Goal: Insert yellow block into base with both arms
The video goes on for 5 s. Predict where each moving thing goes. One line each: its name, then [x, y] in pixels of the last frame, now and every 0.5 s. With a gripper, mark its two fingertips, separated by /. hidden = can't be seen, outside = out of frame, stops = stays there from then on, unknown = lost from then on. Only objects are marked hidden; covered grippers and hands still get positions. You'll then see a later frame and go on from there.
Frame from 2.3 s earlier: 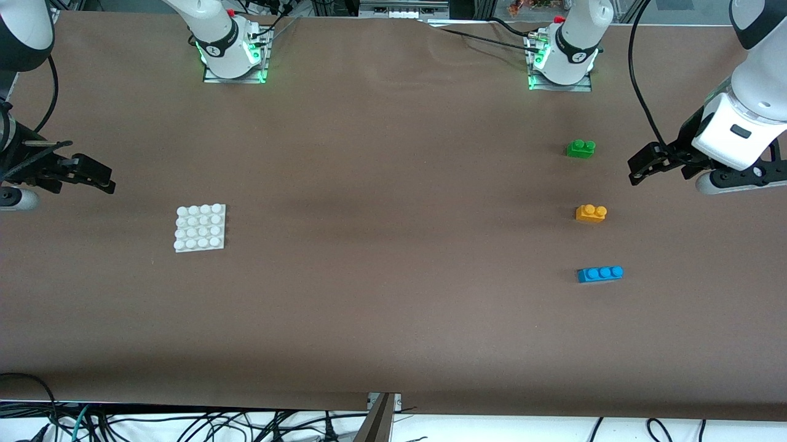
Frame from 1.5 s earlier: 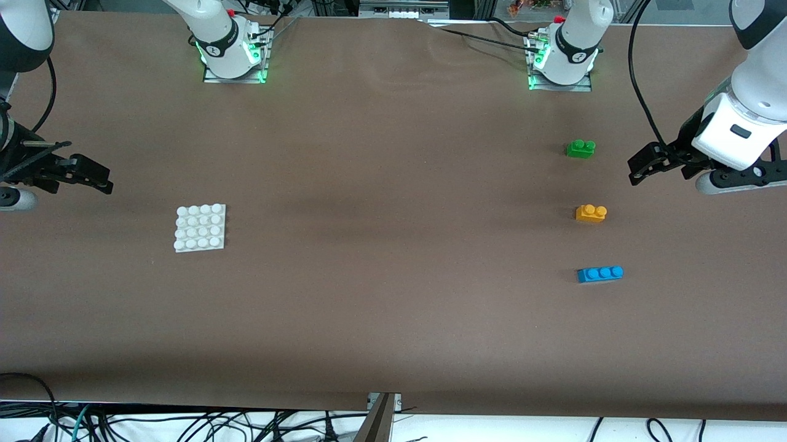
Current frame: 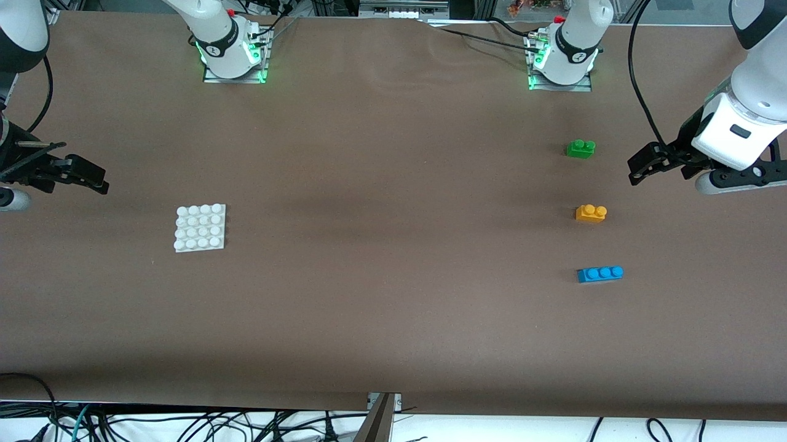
robot's left gripper: [633, 180]/[681, 174] [633, 180]/[681, 174] [627, 181]/[675, 175] [618, 173]/[665, 168] [619, 172]/[667, 168] [625, 173]/[674, 167] [624, 173]/[673, 167] [623, 172]/[672, 167] [622, 172]/[671, 167] stops
robot's right gripper: [55, 188]/[104, 190] [55, 188]/[104, 190] [55, 188]/[104, 190] [69, 198]/[115, 200] [115, 216]/[155, 218] [149, 231]/[184, 232] [163, 230]/[196, 232] [173, 226]/[205, 227] stops

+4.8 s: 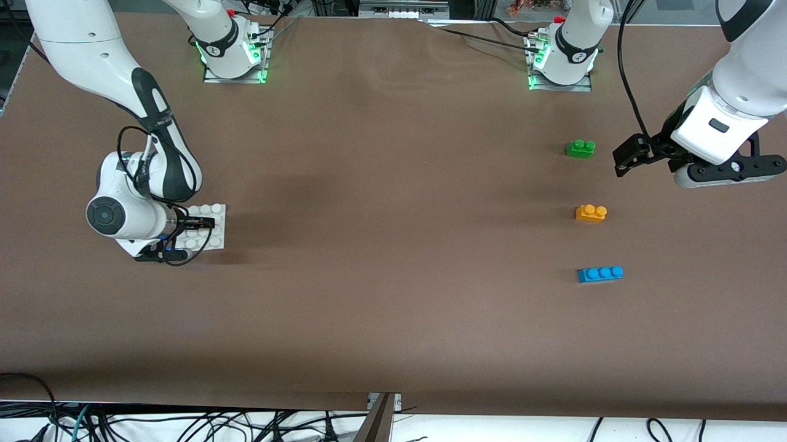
white studded base plate: [200, 228] [211, 230] [221, 232] [245, 237] [281, 243] [313, 244] [346, 234] [368, 229] [374, 228] stops
robot's right gripper: [177, 225]/[209, 225] [177, 226]/[209, 225] [196, 230]/[227, 230] [222, 235]/[254, 237] [260, 239]/[291, 243] [292, 238]/[323, 243] [327, 228]/[358, 232] [348, 223]/[379, 227] [356, 223]/[387, 225] [359, 225]/[390, 227] [353, 229]/[385, 232]

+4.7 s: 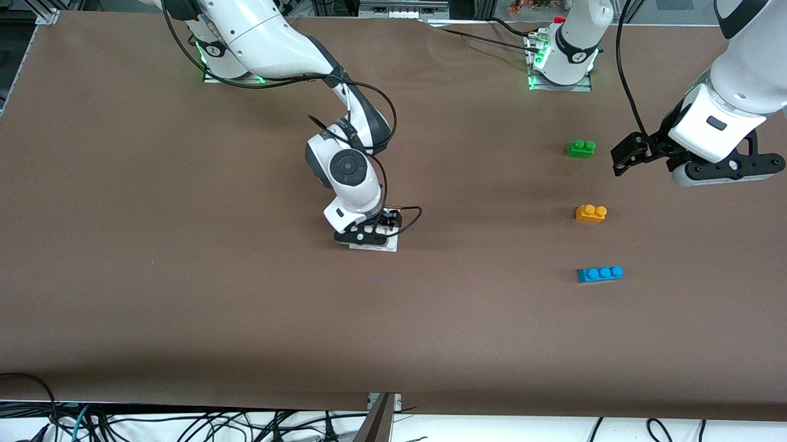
robot's right gripper: [359, 225]/[390, 228] [350, 231]/[382, 234] [351, 231]/[382, 235] [351, 232]/[382, 236] [356, 233]/[387, 236] [341, 245]/[374, 247] [279, 269]/[317, 271] [205, 266]/[247, 270] [106, 234]/[153, 241] [29, 197]/[80, 204] [32, 183]/[84, 187]

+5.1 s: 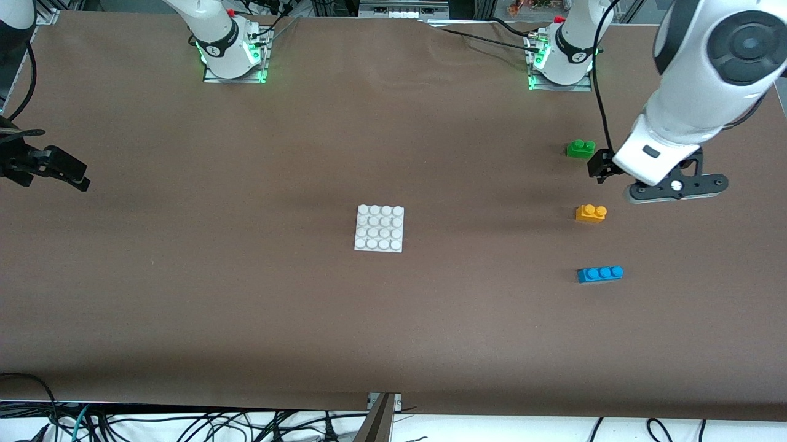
robot's left gripper: [600, 178]/[651, 173] [633, 191]/[683, 187] [620, 204]/[661, 203] [591, 219]/[627, 218] [585, 220]/[619, 220] [587, 216]/[619, 217] [584, 213]/[615, 214] [579, 214]/[611, 216] [579, 215]/[608, 216] [583, 213]/[605, 215] [586, 215]/[610, 216]

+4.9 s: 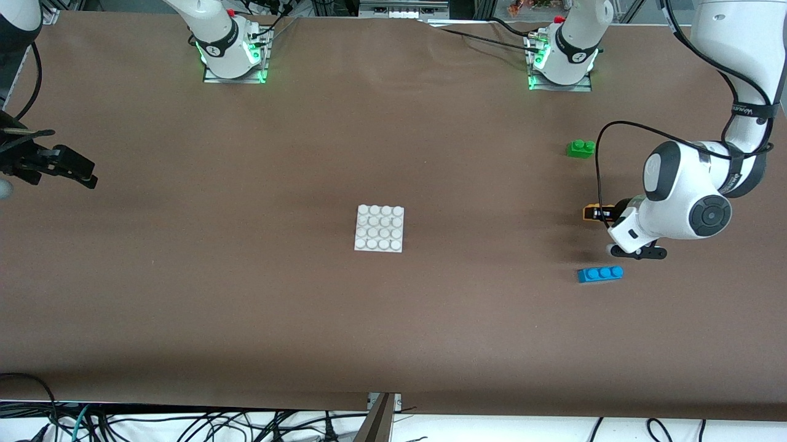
yellow block: [598, 212] [570, 220] [487, 212] [411, 206] [376, 209] hidden hidden hidden hidden hidden hidden
robot's left gripper: [588, 214]/[611, 215] [560, 220]/[584, 222] [468, 211]/[493, 210] [405, 208]/[429, 205] [367, 210]/[391, 206] [367, 212]/[390, 208] [367, 217]/[389, 213] [367, 219]/[389, 216] [367, 219]/[389, 216] [368, 222]/[391, 219] [365, 224]/[396, 218]

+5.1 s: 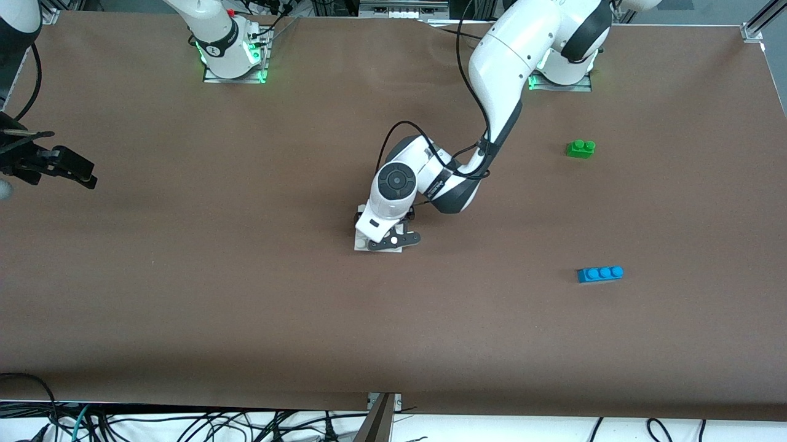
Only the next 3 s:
robot's left gripper: [366, 225]/[397, 220] [388, 229]/[424, 223] [467, 228]/[508, 229] [550, 198]/[596, 200] [620, 187]/[669, 186] [623, 188]/[670, 187] [623, 200]/[670, 201]

